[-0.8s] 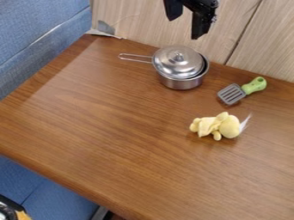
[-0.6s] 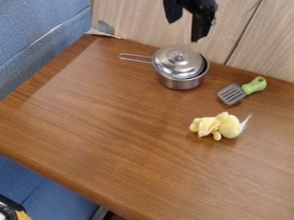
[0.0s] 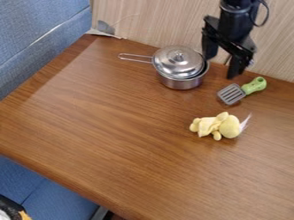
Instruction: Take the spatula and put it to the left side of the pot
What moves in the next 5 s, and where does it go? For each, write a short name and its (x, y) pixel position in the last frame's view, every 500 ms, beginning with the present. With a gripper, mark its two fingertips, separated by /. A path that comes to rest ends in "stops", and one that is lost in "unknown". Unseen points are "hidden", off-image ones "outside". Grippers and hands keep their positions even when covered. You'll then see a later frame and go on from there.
green-handled slotted spatula: (242, 91) (242, 91) (241, 89) (237, 82) (223, 51) (197, 23) (124, 10) (84, 24) (76, 55) (80, 62) (82, 65)
black robot gripper: (209, 58)/(232, 78) (222, 72)/(244, 90) (228, 81)/(245, 95) (230, 82)/(243, 93) (216, 52)/(231, 62) (191, 25)/(207, 34) (121, 12)/(137, 20) (80, 27)/(95, 33) (69, 59)/(84, 65) (72, 65)/(88, 72) (71, 63)/(93, 75)

